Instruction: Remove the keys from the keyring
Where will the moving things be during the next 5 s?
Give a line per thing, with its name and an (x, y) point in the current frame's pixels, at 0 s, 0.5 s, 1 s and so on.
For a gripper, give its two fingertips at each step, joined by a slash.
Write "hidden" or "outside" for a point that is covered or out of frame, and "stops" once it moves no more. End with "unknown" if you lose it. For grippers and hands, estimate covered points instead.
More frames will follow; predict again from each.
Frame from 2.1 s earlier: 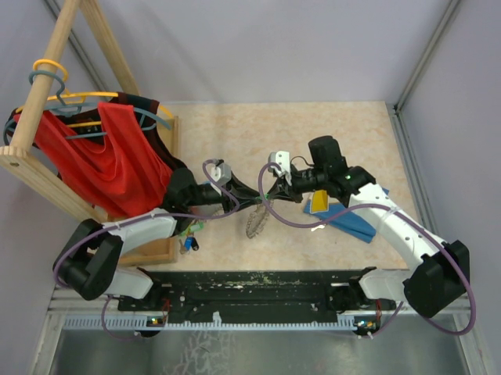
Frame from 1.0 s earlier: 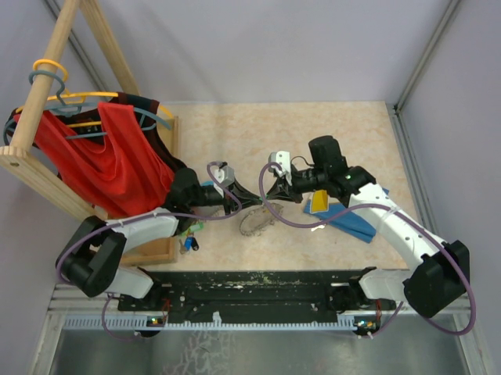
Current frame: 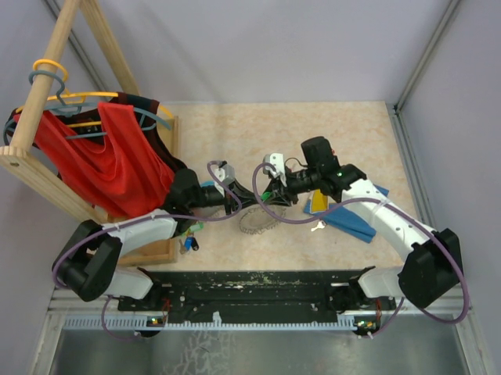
large metal keyring with small rings: (261, 219) (261, 220) (262, 222) (262, 226) (262, 229) (262, 231) (262, 232) (263, 233) (269, 227) (263, 221) (263, 220)
key with green tag: (266, 196) (266, 199) (266, 202) (266, 205) (266, 208) (265, 210) (265, 211) (265, 211) (266, 205) (266, 200) (265, 199)
robot's left gripper: (262, 200)/(262, 200) (262, 202)/(262, 202) (251, 189)/(255, 202) (252, 204)/(254, 211) (258, 210)/(258, 217) (260, 209)/(260, 215) (262, 214)/(262, 218) (262, 217)/(262, 217) (267, 209)/(267, 209) (262, 204)/(263, 208) (249, 196)/(256, 212)
robot's right gripper: (263, 203)/(263, 196) (263, 200)/(263, 200) (265, 202)/(265, 202) (266, 205)/(266, 204) (267, 208)/(266, 207) (267, 209)/(267, 209) (267, 209)/(267, 208) (267, 209)/(267, 208) (268, 203)/(268, 202) (267, 198)/(267, 197) (266, 198)/(266, 197)

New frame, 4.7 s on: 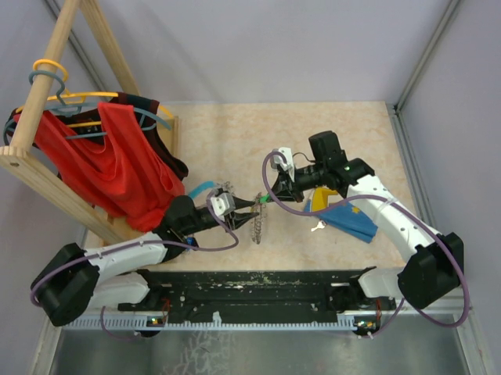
large metal keyring with small rings: (258, 219) (267, 221) (264, 219) (266, 222) (269, 223) (266, 223) (262, 224) stops
robot's left gripper: (256, 204)/(259, 213) (251, 193)/(258, 208) (255, 193)/(260, 206) (254, 202)/(256, 206) (257, 205)/(259, 212) (258, 196)/(261, 208) (263, 197)/(265, 205) (266, 201)/(266, 201) (264, 200)/(264, 200) (264, 201)/(265, 204) (268, 199)/(269, 203)

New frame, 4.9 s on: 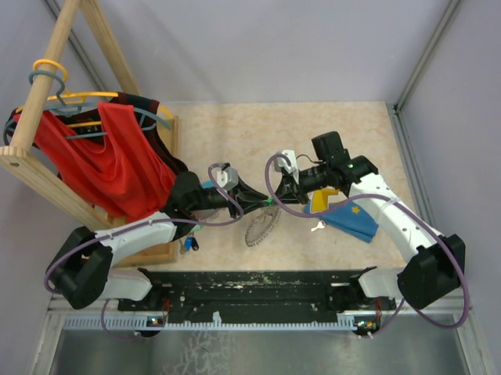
large metal keyring with small rings: (263, 225) (264, 226) (264, 225) (259, 217) (258, 208) (263, 208) (262, 209) (261, 211) (261, 215) (262, 215) (257, 215)
key with green tag: (269, 201) (269, 202) (269, 202) (266, 193) (262, 176) (264, 172) (264, 171) (258, 178) (253, 187) (251, 189) (248, 191)
robot's left gripper: (268, 199)/(269, 203) (269, 203)/(270, 207) (271, 207)/(271, 207) (266, 200)/(266, 200) (262, 183)/(262, 183) (266, 177)/(266, 177) (265, 176)/(265, 176) (258, 181)/(258, 181) (254, 189)/(254, 189) (253, 191)/(253, 191) (250, 193)/(250, 193)
robot's right gripper: (270, 202)/(270, 201) (270, 204)/(270, 203) (271, 205)/(270, 202) (276, 199)/(274, 185) (270, 197)/(269, 190) (263, 190)/(263, 183) (262, 187)/(262, 186) (262, 189)/(262, 189) (262, 193)/(262, 192) (261, 193)/(261, 193) (258, 196)/(258, 195)

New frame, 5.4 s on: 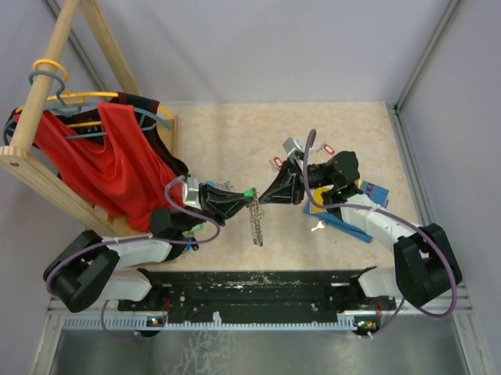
large metal keyring with small rings: (255, 218) (247, 215) (248, 209) (249, 209) (250, 210) (250, 212) (254, 214) (256, 211) (257, 212) (257, 218) (255, 218)
key with green tag: (249, 193) (243, 187) (247, 179) (250, 177) (252, 177) (254, 177) (254, 177) (252, 177) (246, 184) (243, 191) (243, 196)
robot's left gripper: (251, 195)/(251, 195) (246, 191)/(246, 191) (249, 181)/(249, 181) (254, 182)/(254, 182) (255, 182)/(255, 182) (256, 182)/(256, 182) (257, 181)/(257, 181) (255, 181)/(255, 181) (246, 187)/(246, 187) (246, 193)/(246, 193) (246, 197)/(246, 197)
robot's right gripper: (258, 201)/(258, 200) (255, 201)/(255, 200) (255, 201)/(253, 192) (254, 198)/(253, 190) (252, 190)/(252, 186) (252, 189)/(252, 186) (252, 190)/(251, 188) (252, 192)/(252, 191) (253, 194)/(253, 193) (255, 197)/(254, 196) (254, 202)/(254, 201)

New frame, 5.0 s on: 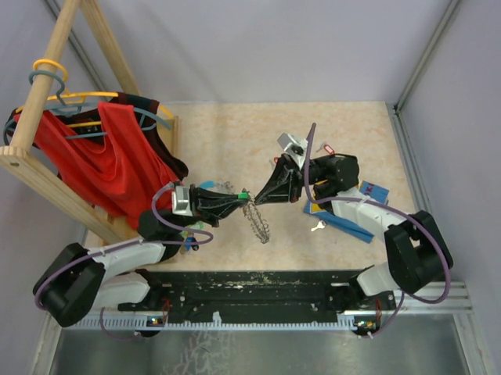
large metal keyring with small rings: (255, 218) (255, 219) (235, 218) (250, 210) (250, 213) (244, 217) (250, 219) (250, 214) (252, 216) stops
key with green tag: (243, 196) (240, 198) (232, 191) (236, 188) (243, 187) stops
robot's left gripper: (246, 197)/(246, 197) (244, 197)/(244, 197) (233, 192)/(233, 192) (240, 189)/(240, 189) (247, 190)/(247, 190) (248, 190)/(248, 190) (248, 190)/(248, 190) (249, 190)/(249, 190) (249, 190)/(249, 190) (248, 187)/(248, 187) (245, 189)/(245, 189)
robot's right gripper: (254, 202)/(254, 201) (254, 203)/(254, 202) (253, 201)/(252, 199) (249, 185)/(248, 178) (255, 199)/(253, 191) (253, 201)/(250, 192) (253, 197)/(250, 187) (249, 198)/(246, 190) (246, 196)/(246, 195) (249, 194)/(249, 193) (252, 195)/(252, 194)

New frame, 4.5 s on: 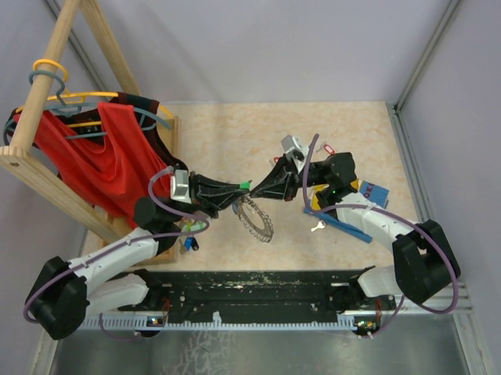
robot's right gripper: (250, 193)/(250, 193) (252, 195)/(252, 194) (252, 197)/(252, 197) (251, 197)/(251, 196) (250, 196)/(250, 196) (249, 197)/(249, 196) (251, 198)/(251, 197) (252, 201)/(252, 200) (244, 198)/(244, 197) (244, 203)/(243, 202) (247, 204)/(247, 204)

